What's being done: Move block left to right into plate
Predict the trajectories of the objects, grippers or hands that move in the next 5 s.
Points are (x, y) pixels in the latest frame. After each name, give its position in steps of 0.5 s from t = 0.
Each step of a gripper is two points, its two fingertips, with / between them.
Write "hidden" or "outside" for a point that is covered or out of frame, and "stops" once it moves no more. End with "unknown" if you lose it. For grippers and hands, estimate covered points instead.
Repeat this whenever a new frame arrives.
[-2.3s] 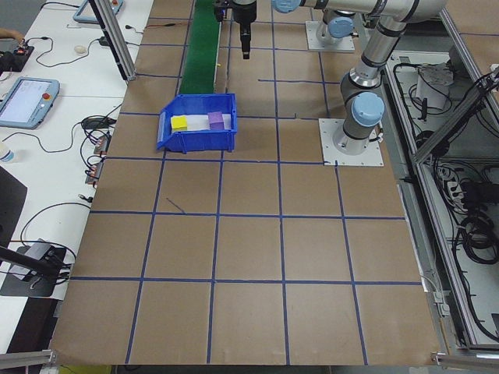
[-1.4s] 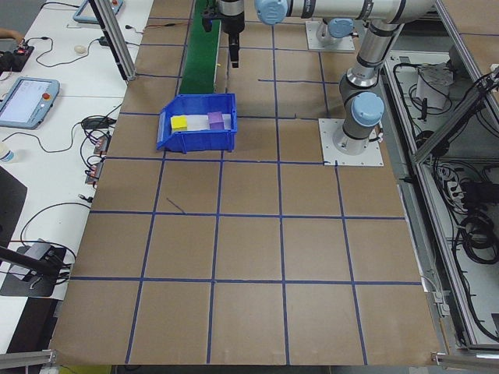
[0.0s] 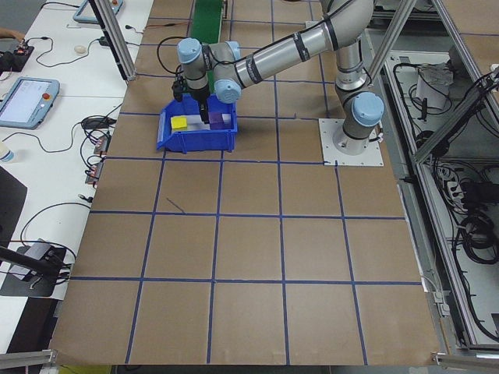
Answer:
purple block: (216, 121) (216, 121) (215, 120) (208, 104) (201, 91) (200, 87) (198, 83) (198, 79) (199, 76) hidden hidden
right gripper: (206, 123)/(207, 116) (210, 126)/(210, 119) (212, 127)/(213, 120) (204, 112)/(205, 104) (196, 97)/(198, 90) (195, 93)/(197, 85) (194, 89)/(195, 81) (191, 85)/(193, 77) (188, 89)/(189, 81) (182, 110)/(184, 102) (177, 129)/(179, 121)

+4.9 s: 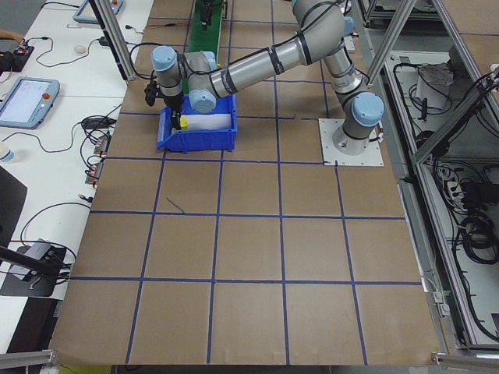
yellow block: (179, 124) (179, 122) (179, 121) (181, 115) (189, 96) (198, 77) (198, 75) (197, 79) (196, 82) (196, 76) (197, 71)
right gripper: (177, 129)/(179, 121) (177, 128)/(179, 120) (177, 127)/(179, 119) (179, 121)/(181, 114) (188, 102)/(189, 94) (197, 82)/(198, 75) (197, 80)/(198, 73) (195, 82)/(197, 75) (194, 84)/(196, 77) (214, 73)/(214, 66) (233, 61)/(233, 55)

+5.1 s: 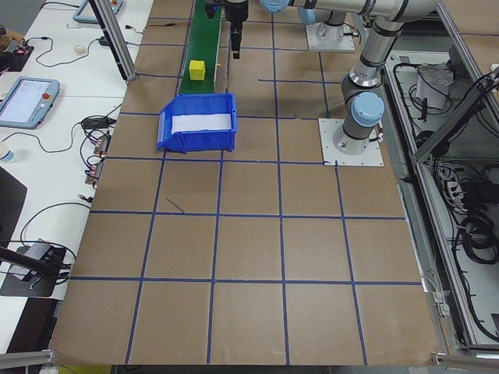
yellow block: (197, 70) (198, 65) (198, 61) (199, 57) (200, 53) (201, 48) (201, 44) (202, 40) (203, 36) (206, 13) hidden
left gripper: outside outside outside outside outside outside (208, 32)/(209, 27) (208, 36)/(209, 30) (207, 40)/(208, 33) (211, 18)/(212, 12) outside

